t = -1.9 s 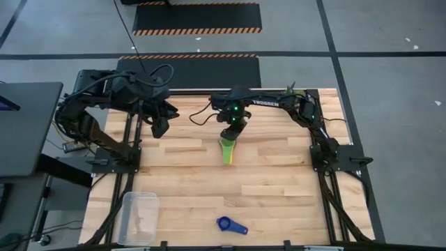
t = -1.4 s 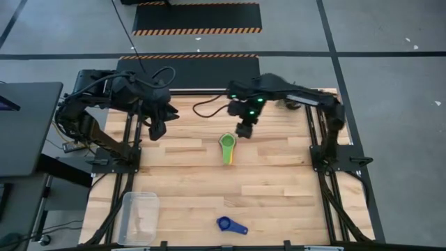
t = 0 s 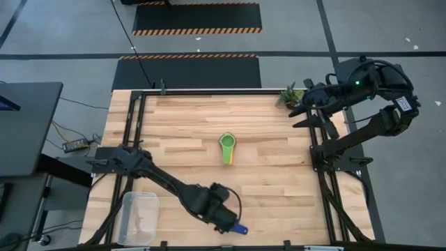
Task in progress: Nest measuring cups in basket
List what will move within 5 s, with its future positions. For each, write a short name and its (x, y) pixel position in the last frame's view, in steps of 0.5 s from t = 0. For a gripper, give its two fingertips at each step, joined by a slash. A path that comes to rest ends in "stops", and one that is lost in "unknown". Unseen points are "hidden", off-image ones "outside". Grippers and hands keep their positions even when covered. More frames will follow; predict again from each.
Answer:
blue measuring cup: (231, 225) (231, 225) hidden hidden hidden hidden (226, 175) (220, 137) (219, 141) (223, 143) (228, 144)
robot's left gripper: (212, 207)/(215, 211) (223, 209)/(225, 214) (225, 215)/(226, 219) (222, 216)/(224, 220) (223, 218)/(224, 222) (221, 207)/(221, 208) (217, 164)/(217, 165) (215, 129)/(215, 130) (219, 130)/(219, 130) (226, 132)/(226, 132) (230, 135)/(230, 136)
robot's right gripper: (294, 127)/(289, 117) (296, 131)/(291, 122) (298, 133)/(292, 124) (298, 134)/(293, 125) (299, 135)/(293, 125) (299, 135)/(293, 125) (297, 130)/(291, 120) (286, 130)/(281, 120) stops

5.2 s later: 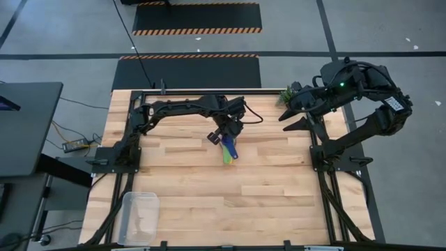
robot's left gripper: (232, 134)/(231, 136) (232, 126)/(231, 129) (222, 132)/(222, 134) (207, 155)/(207, 157) (194, 161)/(194, 161) (211, 159)/(211, 159) (218, 155)/(218, 155) (221, 158)/(221, 158) (229, 159)/(229, 159) (229, 161)/(229, 161) (221, 162)/(221, 162)
robot's right gripper: (284, 131)/(280, 121) (285, 132)/(280, 122) (285, 129)/(284, 122) (281, 140)/(280, 139) (266, 135)/(266, 135) (259, 138)/(259, 138) (252, 142)/(252, 142) (239, 148)/(239, 148) (230, 153)/(230, 153) (235, 153)/(235, 153) (241, 147)/(241, 147)

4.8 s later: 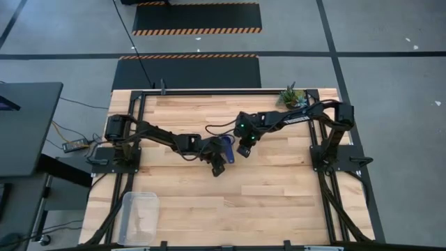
robot's left gripper: (226, 162)/(226, 162) (211, 152)/(211, 152) (211, 125)/(211, 125) stops
robot's right gripper: (237, 150)/(237, 150) (239, 148)/(239, 148) (222, 160)/(222, 160) (223, 164)/(223, 164) (226, 161)/(226, 161) (228, 160)/(228, 160) (231, 161)/(231, 161) (237, 152)/(237, 152) (230, 156)/(230, 156) (229, 159)/(229, 159) (233, 158)/(233, 158)

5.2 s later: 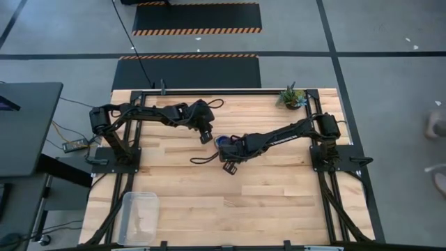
robot's left gripper: (213, 127)/(213, 127) (213, 126)/(213, 126) (221, 118)/(221, 118) (232, 116)/(232, 116) (235, 124)/(235, 124) (237, 130)/(237, 130) (237, 131)/(237, 131) (236, 132)/(236, 132) (236, 136)/(236, 136) (236, 138)/(236, 138) (232, 130)/(232, 130)
robot's right gripper: (233, 156)/(233, 156) (234, 153)/(234, 153) (235, 151)/(235, 151) (243, 151)/(243, 151) (240, 162)/(240, 162) (242, 155)/(242, 155) (240, 150)/(240, 150) (238, 149)/(238, 149) (237, 147)/(237, 147) (237, 144)/(237, 144) (238, 148)/(238, 148)

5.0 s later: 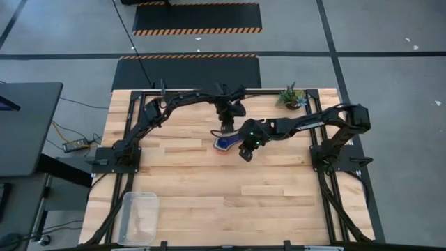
robot's left gripper: (232, 130)/(232, 130) (229, 118)/(229, 118) (226, 125)/(226, 126) (236, 145)/(236, 146) (237, 144)/(237, 145) (238, 146)/(238, 147) (241, 150)/(242, 150) (245, 148)/(246, 148) (244, 150)/(244, 150) (239, 150)/(241, 151) (232, 148)/(243, 151)
robot's right gripper: (238, 148)/(238, 148) (255, 133)/(255, 133) (288, 132)/(288, 132) (301, 133)/(301, 133) (302, 143)/(302, 142) (302, 147)/(302, 147) (300, 145)/(299, 144) (298, 142)/(298, 141) stops

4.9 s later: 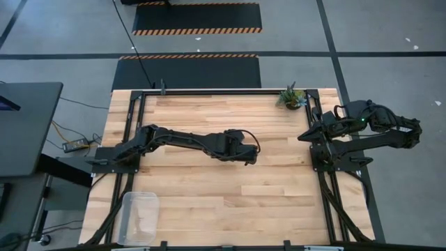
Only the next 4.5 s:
robot's left gripper: (234, 148)/(243, 151) (229, 149)/(243, 152) (226, 145)/(240, 148) (226, 142)/(238, 147) (226, 140)/(238, 146) (227, 142)/(239, 149) (227, 143)/(239, 150) (227, 144)/(239, 150) (226, 143)/(237, 150) (224, 142)/(235, 149)

